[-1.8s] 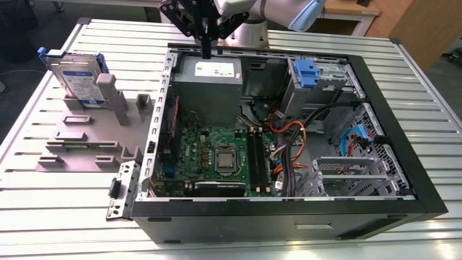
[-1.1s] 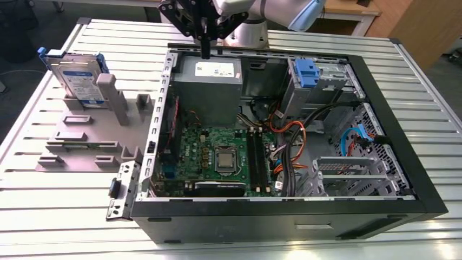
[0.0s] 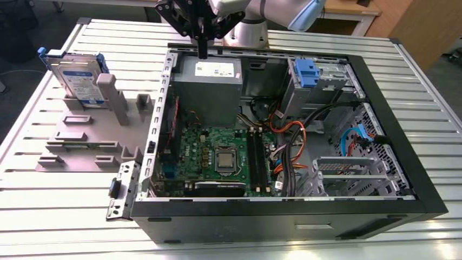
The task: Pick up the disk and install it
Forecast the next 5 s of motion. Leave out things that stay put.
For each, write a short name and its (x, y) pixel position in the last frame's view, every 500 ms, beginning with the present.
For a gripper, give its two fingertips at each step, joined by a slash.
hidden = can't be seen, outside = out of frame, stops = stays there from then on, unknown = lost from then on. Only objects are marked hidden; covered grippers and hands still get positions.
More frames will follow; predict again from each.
gripper: (205, 56)/(205, 56) (204, 56)/(204, 56) (202, 56)/(202, 56) (201, 56)/(200, 56) (200, 56)/(200, 56) (199, 56)/(199, 56) stops

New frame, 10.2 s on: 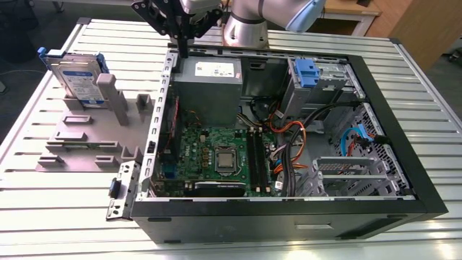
gripper: (187, 55)/(186, 55) (186, 55)/(186, 55) (185, 54)/(185, 54) (185, 54)/(185, 54) (185, 54)/(185, 54) (183, 54)/(183, 54) (179, 53)/(179, 53) (174, 53)/(173, 53) (170, 52)/(170, 52) (167, 51)/(167, 51) (165, 51)/(165, 51)

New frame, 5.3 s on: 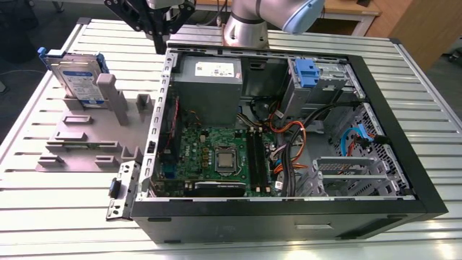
gripper: (164, 52)/(164, 52) (164, 52)/(164, 52) (162, 52)/(162, 52) (158, 51)/(158, 51) (155, 51)/(155, 51) (152, 51)/(152, 51) (152, 51)/(151, 51) (151, 51)/(151, 51) (151, 51)/(150, 51) (148, 50)/(148, 50) (143, 49)/(143, 49)

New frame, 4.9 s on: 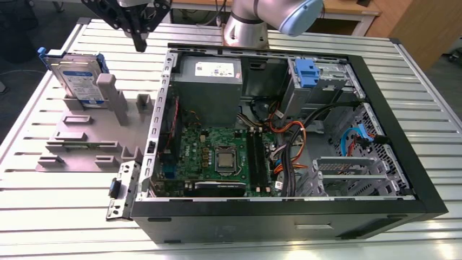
gripper: (144, 49)/(144, 49) (140, 49)/(140, 49) (137, 49)/(136, 49) (133, 48)/(132, 48) (128, 48)/(128, 48) (124, 48)/(123, 48) (119, 47)/(119, 47) (119, 47)/(119, 47) (119, 46)/(119, 46) (118, 44)/(118, 44) (115, 43)/(114, 43)

